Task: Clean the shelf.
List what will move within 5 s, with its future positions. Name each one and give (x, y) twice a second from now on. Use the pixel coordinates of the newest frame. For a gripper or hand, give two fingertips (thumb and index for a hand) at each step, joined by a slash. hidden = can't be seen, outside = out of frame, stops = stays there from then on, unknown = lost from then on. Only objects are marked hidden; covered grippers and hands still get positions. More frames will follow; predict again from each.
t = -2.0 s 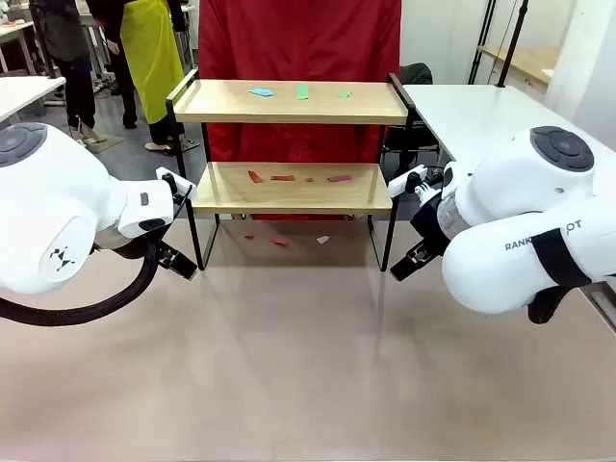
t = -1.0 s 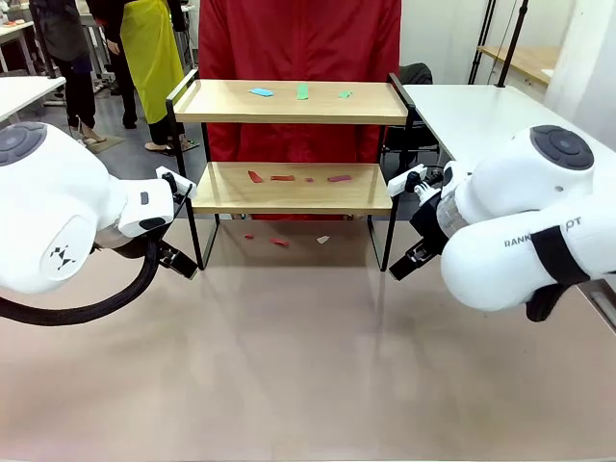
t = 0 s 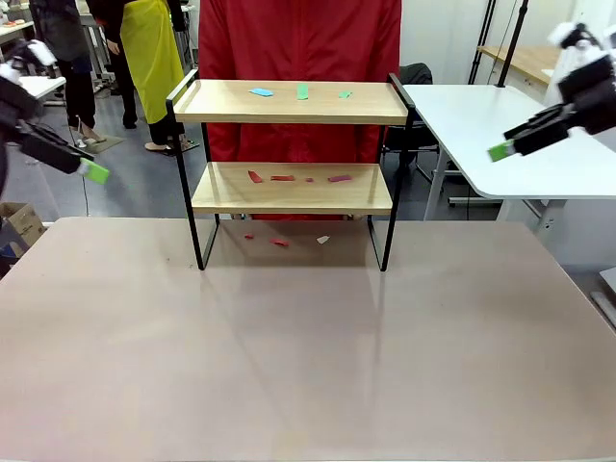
turquoise microfiber duster: hidden hidden hidden hidden hidden hidden hidden hidden (226, 157) (162, 98) (155, 121)
human hand: outside outside outside outside outside outside outside outside (240, 154)/(227, 169) (160, 89)/(156, 116) (133, 122)/(140, 145)
robot's left gripper: (100, 178)/(91, 163) (72, 185)/(79, 167) (73, 193)/(79, 174) (57, 189)/(68, 171) (41, 182)/(57, 161) (37, 178)/(52, 156) (31, 177)/(46, 156) stops
robot's right gripper: (510, 143)/(496, 156) (546, 154)/(541, 167) (546, 160)/(541, 171) (543, 163)/(541, 172) (549, 158)/(552, 167) (556, 157)/(558, 165) stops

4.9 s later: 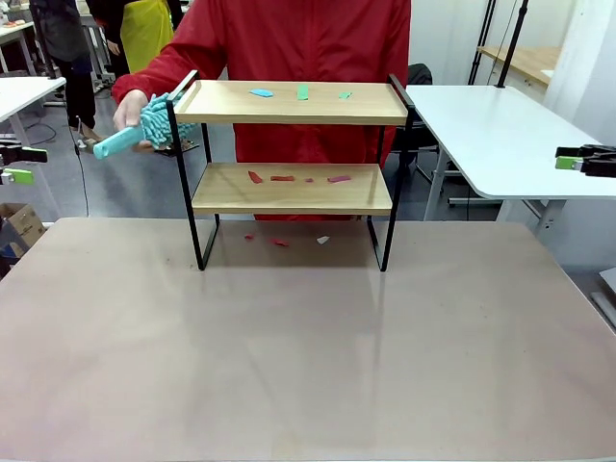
robot's left gripper: (32, 178)/(46, 156) (32, 178)/(46, 156) (32, 178)/(46, 156) outside/(6, 111) outside (28, 93)/outside (96, 116)/(53, 99) (109, 119)/(68, 100) (140, 151)/(98, 135) (145, 162)/(101, 148) (134, 162)/(123, 159)

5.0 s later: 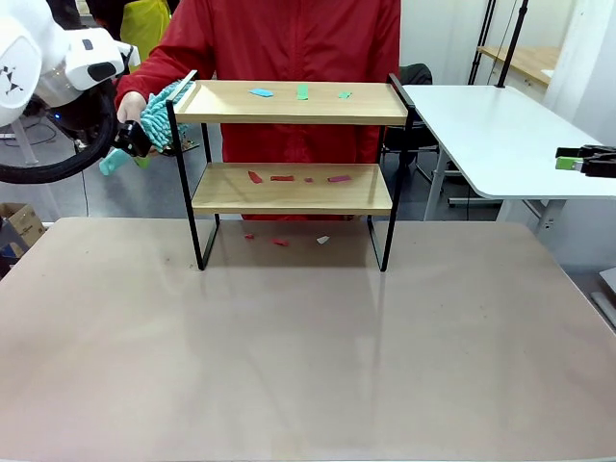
turquoise microfiber duster: (156, 122) (162, 124) (163, 126) (161, 130) (157, 136) (136, 128) (114, 120) (82, 116) (59, 168) (44, 235) (54, 265)
human hand: (133, 130)/(142, 151) (140, 132)/(148, 152) (140, 134)/(148, 154) (151, 141)/(159, 164) (223, 172)/(215, 185) outside outside outside outside outside outside
robot's left gripper: (134, 162)/(123, 159) (130, 160)/(127, 159) (127, 161)/(121, 159) (127, 163)/(120, 162) (127, 163)/(121, 162) (126, 163)/(120, 161) (62, 131)/(56, 128) outside outside outside outside

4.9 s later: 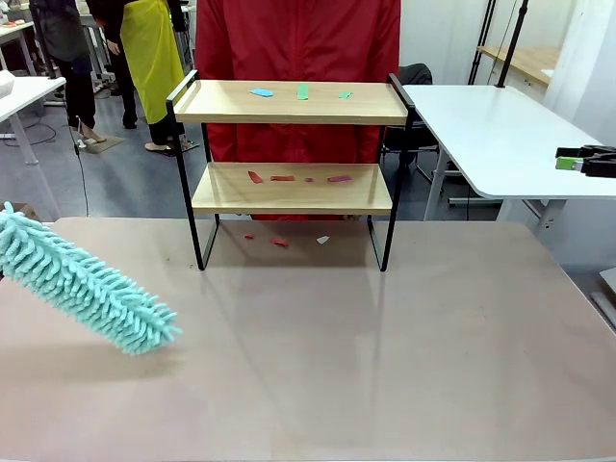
turquoise microfiber duster: (55, 266) (50, 264) (47, 264) (47, 264) (47, 264) (47, 264) (47, 264) (73, 272) (152, 279) (223, 272) (256, 274)
robot's left gripper: outside outside outside outside outside outside outside outside outside (89, 261)/(93, 255) (197, 294)/(195, 289)

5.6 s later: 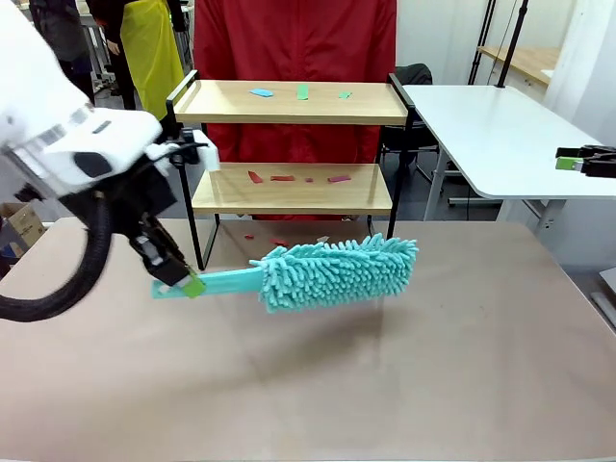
turquoise microfiber duster: (295, 276) (308, 273) (324, 270) (341, 260) (345, 254) (335, 244) (344, 246) (350, 249) (355, 260) (358, 268) (356, 270)
robot's left gripper: (194, 291)/(192, 286) (241, 302)/(236, 299) (281, 304)/(274, 301) (317, 294)/(310, 293) (325, 288)/(318, 288) (330, 273)/(323, 274) (340, 276)/(334, 277) (347, 288)/(341, 289) (358, 307)/(351, 308) (361, 316)/(354, 317) (363, 318)/(356, 319)

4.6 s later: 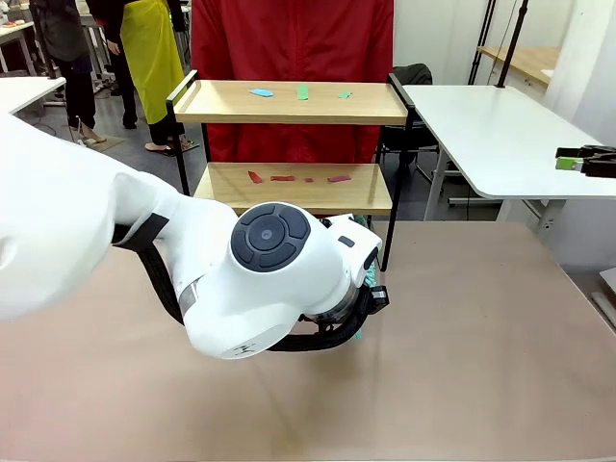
turquoise microfiber duster: (359, 269) (355, 268) (346, 259) (332, 258) (314, 255) (293, 254) (278, 254) (247, 251) (212, 231) stops
robot's left gripper: (364, 316)/(357, 317) (363, 318)/(356, 319) (349, 306)/(342, 307) (330, 306)/(324, 307) (315, 303)/(309, 304) (293, 301)/(287, 302) (277, 301)/(271, 302) (242, 296)/(236, 297) (200, 274)/(193, 275) (200, 266)/(193, 267) (206, 266)/(199, 267)

